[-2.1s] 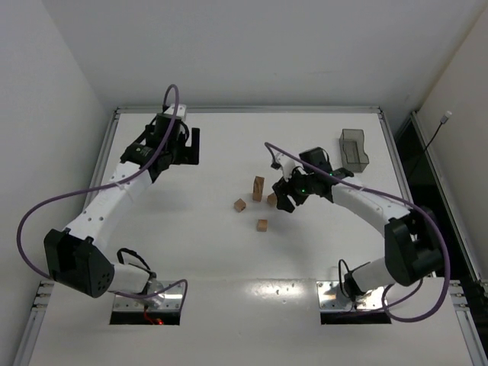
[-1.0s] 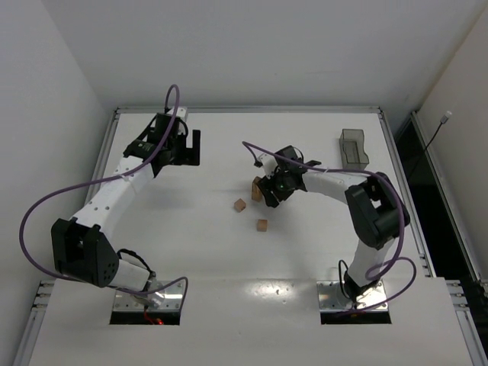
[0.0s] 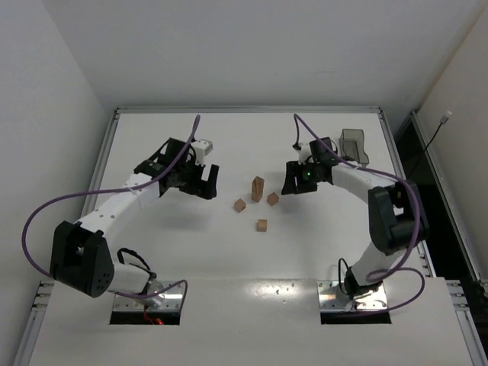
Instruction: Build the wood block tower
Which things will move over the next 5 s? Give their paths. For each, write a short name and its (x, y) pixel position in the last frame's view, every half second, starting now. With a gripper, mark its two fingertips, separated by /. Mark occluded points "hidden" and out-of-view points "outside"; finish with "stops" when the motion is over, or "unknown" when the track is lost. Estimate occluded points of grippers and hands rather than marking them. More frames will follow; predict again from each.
small wooden cube: (273, 199) (273, 199) (273, 199) (273, 199) (273, 199) (273, 199) (288, 201) stops
robot's left gripper: (196, 187)/(217, 195) (210, 201)/(225, 211) stops
robot's right gripper: (283, 194)/(292, 193) (279, 196)/(288, 198) (272, 195)/(283, 198) (268, 197)/(280, 198) (271, 197)/(284, 198) (269, 197)/(283, 197) (284, 196)/(295, 197) (283, 193)/(293, 194) (285, 203)/(293, 197) stops

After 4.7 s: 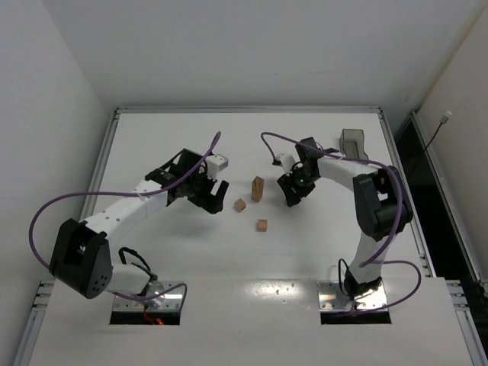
small wooden cube: (290, 201) (290, 201) (285, 201) (285, 201) hidden (287, 199) (292, 193) (283, 167) (267, 173) (262, 176) (260, 176)
robot's right gripper: (289, 205)/(295, 199) (288, 199)/(292, 195) (291, 198)/(291, 198) (288, 200)/(294, 194) (282, 204)/(289, 198) (284, 202)/(287, 198) (289, 198)/(292, 195) (286, 160)/(289, 157) (269, 175)/(271, 171) (263, 178)/(265, 174) (260, 178)/(262, 174)

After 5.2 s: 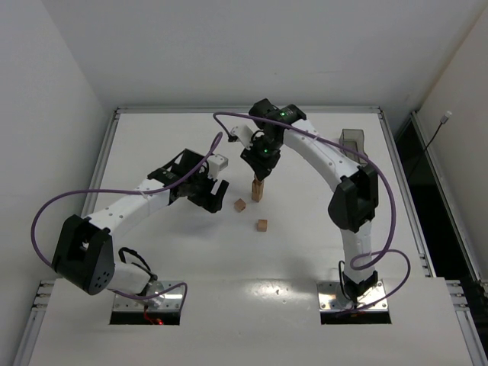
robot's left gripper: (205, 198)/(221, 208) (205, 198)/(221, 208) (205, 198)/(221, 208) (205, 197)/(221, 208) (205, 197)/(221, 208) (204, 199)/(221, 210) (213, 208)/(226, 219) (231, 206)/(242, 216) (232, 203)/(243, 213) (239, 200)/(247, 208) (239, 201)/(242, 205)
robot's right gripper: (260, 178)/(262, 174) (259, 179)/(261, 175) (258, 180)/(260, 176) (258, 180)/(260, 176) (257, 182)/(261, 175) (253, 180)/(261, 166) (306, 129)/(325, 117) (315, 137)/(334, 130) (316, 137)/(335, 130) (316, 140)/(335, 133) (316, 140)/(335, 134)

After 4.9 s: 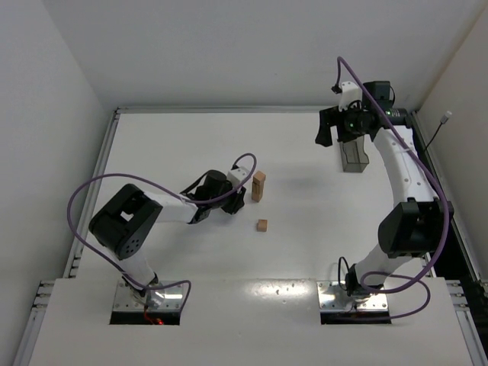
small wooden cube: hidden (223, 180) (232, 173) (246, 173) (257, 173) stops
robot's left gripper: (240, 201)/(244, 204) (227, 177)/(231, 179) (233, 165)/(238, 168) (253, 166)/(257, 170) (260, 168)/(265, 171) (261, 171)/(265, 174) (262, 170)/(266, 173) (262, 169)/(267, 174) (258, 161)/(268, 169) (189, 140)/(214, 144) (179, 156)/(203, 157)
robot's right gripper: (317, 140)/(335, 134) (315, 141)/(333, 134) (314, 140)/(332, 134) (314, 139)/(332, 133) (314, 139)/(332, 133) (314, 139)/(332, 133) (313, 138)/(331, 132) (313, 138)/(330, 132) (312, 143)/(328, 136) (301, 220)/(304, 200) (279, 242)/(275, 229)

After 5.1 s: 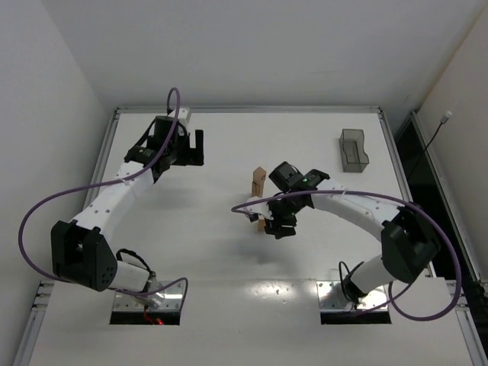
small wooden cube: (262, 225) hidden (262, 225) hidden hidden (246, 210) (247, 166) (257, 163) (259, 162) (261, 165) (262, 167)
robot's left gripper: (179, 155)/(203, 157) (180, 158)/(203, 160) (181, 158)/(204, 159) (182, 158)/(206, 159) (182, 157)/(206, 159) (185, 161)/(208, 163) (185, 158)/(208, 162) (187, 158)/(209, 162) stops
robot's right gripper: (275, 238)/(271, 225) (266, 232)/(264, 219) (263, 228)/(261, 214) (263, 232)/(261, 218) (261, 226)/(261, 221) (247, 212)/(245, 208) (249, 166)/(248, 161) (258, 159)/(258, 154) (260, 164)/(260, 158) (260, 166)/(260, 161) (261, 169)/(261, 164)

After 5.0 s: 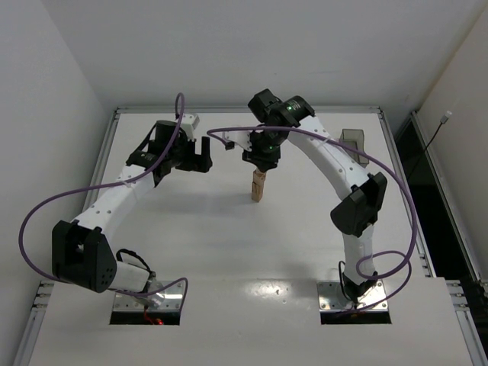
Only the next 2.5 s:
robot's left gripper: (190, 160)/(212, 163) (191, 160)/(213, 164) (191, 161)/(213, 165) (192, 161)/(213, 165) (190, 161)/(214, 166) (175, 165)/(200, 169)
robot's right gripper: (261, 169)/(261, 164) (261, 170)/(261, 165) (261, 171)/(261, 166) (260, 172)/(260, 161) (254, 161)/(257, 139) (313, 138)/(332, 124)

